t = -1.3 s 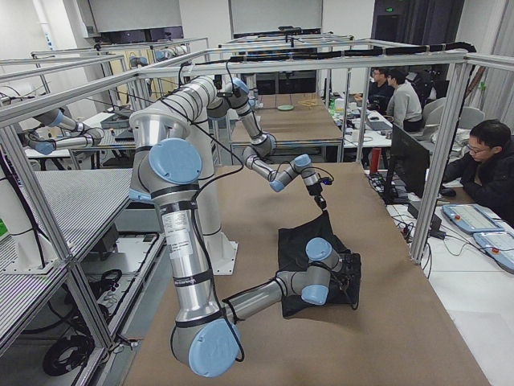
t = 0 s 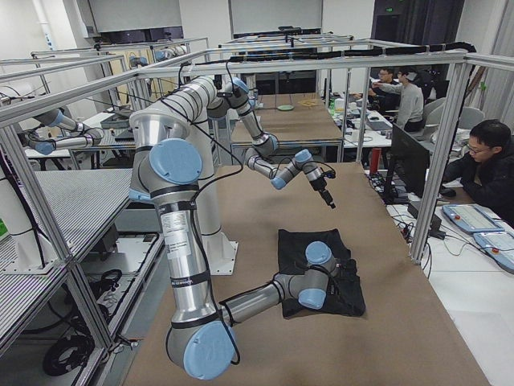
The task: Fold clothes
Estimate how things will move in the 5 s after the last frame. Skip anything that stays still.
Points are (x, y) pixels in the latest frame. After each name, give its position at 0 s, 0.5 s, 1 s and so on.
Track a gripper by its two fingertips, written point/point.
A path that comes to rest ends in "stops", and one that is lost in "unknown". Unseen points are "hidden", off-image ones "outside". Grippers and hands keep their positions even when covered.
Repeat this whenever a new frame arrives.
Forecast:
black garment: (320, 272) (320, 272) (320, 272) (320, 272) (317, 271) (314, 270) (308, 269) (298, 268) (288, 266) stops
left gripper: (333, 294)/(333, 289) (320, 301)/(320, 296) (306, 307)/(307, 303) (292, 314)/(293, 310) (287, 305)/(287, 301) (281, 294)/(282, 291) (274, 285)/(275, 282) (263, 278)/(265, 276) (252, 272)/(254, 270) (263, 274)/(264, 271) (274, 277)/(275, 273)
right gripper: (332, 208)/(335, 207) (332, 207)/(335, 206) (333, 207)/(336, 205) (333, 206)/(336, 204) (334, 206)/(337, 204) (335, 206)/(338, 204) (335, 207)/(338, 204) (334, 207)/(337, 205) (333, 207)/(336, 205) (320, 210)/(323, 208) (307, 213)/(310, 212)

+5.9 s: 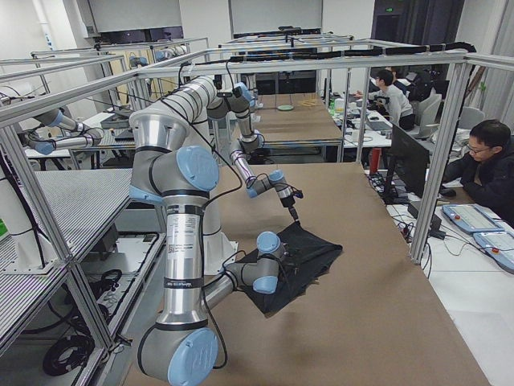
black garment: (288, 266) (288, 266) (288, 266) (288, 266) (288, 266) (288, 266) (294, 265) (301, 264) (308, 264) (316, 264) (318, 264)
left gripper: (278, 279)/(279, 276) (278, 279)/(279, 276) (278, 280)/(279, 277) (278, 280)/(279, 277) (278, 280)/(279, 277) (278, 280)/(279, 277) (278, 279)/(279, 276) (278, 279)/(279, 276) (278, 279)/(279, 276) (278, 278)/(279, 275) (285, 270)/(285, 267)
right gripper: (296, 224)/(300, 223) (294, 224)/(297, 222) (292, 223)/(295, 222) (291, 224)/(295, 223) (291, 225)/(294, 224) (291, 224)/(294, 224) (309, 225)/(312, 224) (327, 226)/(329, 225) (342, 229)/(344, 228) (355, 233)/(357, 232) (356, 228)/(359, 227)

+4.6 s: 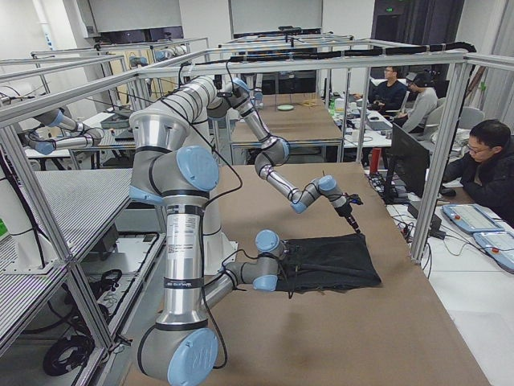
left gripper: (278, 278)/(279, 275) (286, 268)/(287, 264) (294, 260)/(295, 255) (299, 263)/(300, 259) (304, 266)/(305, 263) (307, 268)/(309, 265) stops
right gripper: (357, 234)/(360, 232) (356, 227)/(359, 225) (355, 220)/(359, 218) (352, 217)/(356, 215) (350, 213)/(354, 212) stops

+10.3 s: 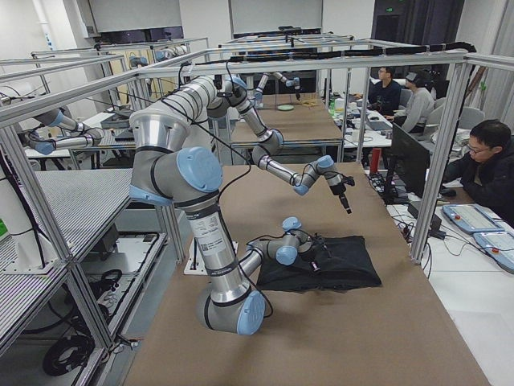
left gripper: (317, 273)/(319, 271) (315, 271)/(317, 269) (315, 272)/(316, 269) (317, 277)/(318, 275) (320, 286)/(321, 283) (324, 287)/(325, 284) (328, 285)/(330, 282) (333, 284)/(334, 280) (339, 283)/(341, 280) (346, 284)/(348, 280) (348, 289)/(350, 285)

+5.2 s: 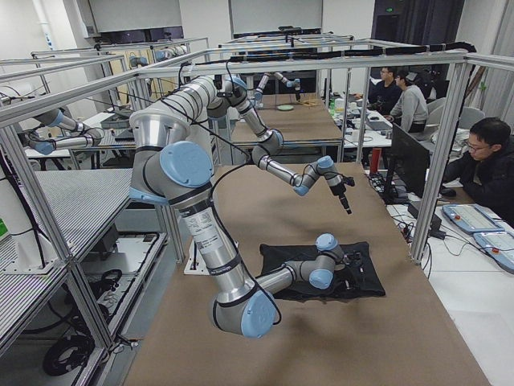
left gripper: (349, 291)/(350, 288) (349, 291)/(350, 288) (350, 291)/(352, 288) (352, 291)/(353, 289) (356, 292)/(357, 289) (362, 292)/(363, 290) (353, 288)/(354, 284) (343, 283)/(345, 279) (327, 279)/(328, 275) (301, 278)/(303, 274) (284, 277)/(286, 273)

